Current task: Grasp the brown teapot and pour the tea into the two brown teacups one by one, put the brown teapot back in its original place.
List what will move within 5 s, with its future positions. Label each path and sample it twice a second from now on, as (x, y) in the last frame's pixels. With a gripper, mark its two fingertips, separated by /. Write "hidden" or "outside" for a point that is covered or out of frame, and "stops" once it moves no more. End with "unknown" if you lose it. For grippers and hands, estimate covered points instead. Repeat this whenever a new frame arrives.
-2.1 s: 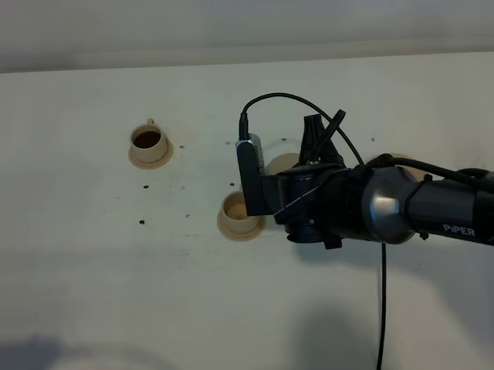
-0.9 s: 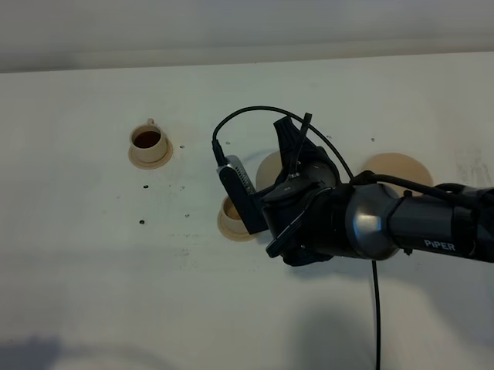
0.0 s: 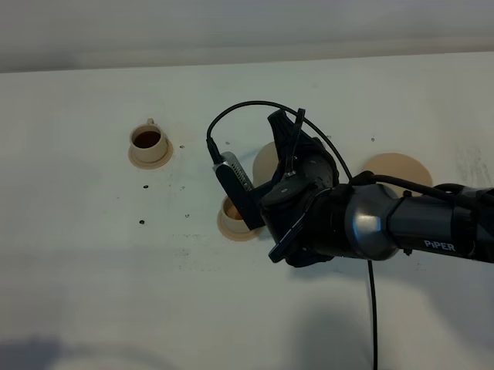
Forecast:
brown teapot: (283, 173) (279, 171) (278, 171) (276, 170) (275, 170) (275, 169) (275, 168) (273, 166) (275, 166) (274, 166) (270, 166)
black robot gripper: (310, 174)/(316, 184) (306, 170)/(313, 180) (305, 169)/(312, 178) (303, 168)/(311, 176) (302, 166)/(310, 175) (302, 166)/(310, 175) (302, 165)/(310, 173) (300, 162)/(309, 170) (301, 162)/(309, 169) (300, 160)/(309, 168) (296, 159)/(305, 166)

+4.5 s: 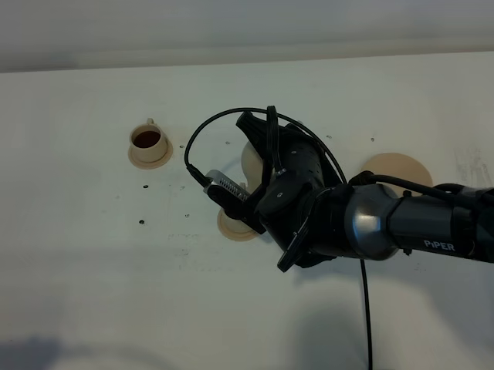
brown teapot: (274, 166) (270, 166) (265, 166) (261, 166) (266, 170) (277, 172) (293, 173) (298, 188) (287, 225) (286, 248) (349, 186)
black robot gripper: (300, 160)/(309, 168) (296, 159)/(305, 166) (292, 158)/(301, 164) (287, 157)/(297, 163) (293, 164)/(302, 171) (304, 171)/(311, 180) (321, 181)/(325, 192) (326, 205)/(329, 212) (313, 245)/(319, 246) (309, 273)/(318, 267) (369, 212)/(379, 208)

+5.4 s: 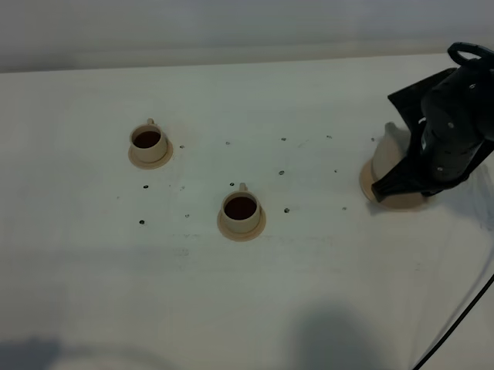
brown teapot: (404, 160) (397, 165) (402, 168) (404, 170) stops
black robot gripper: (420, 187)/(430, 184) (412, 192)/(423, 189) (416, 197)/(426, 194) (416, 200)/(428, 196) (413, 202)/(438, 194) (438, 232)/(468, 221) (455, 284)/(486, 271) outside outside outside outside

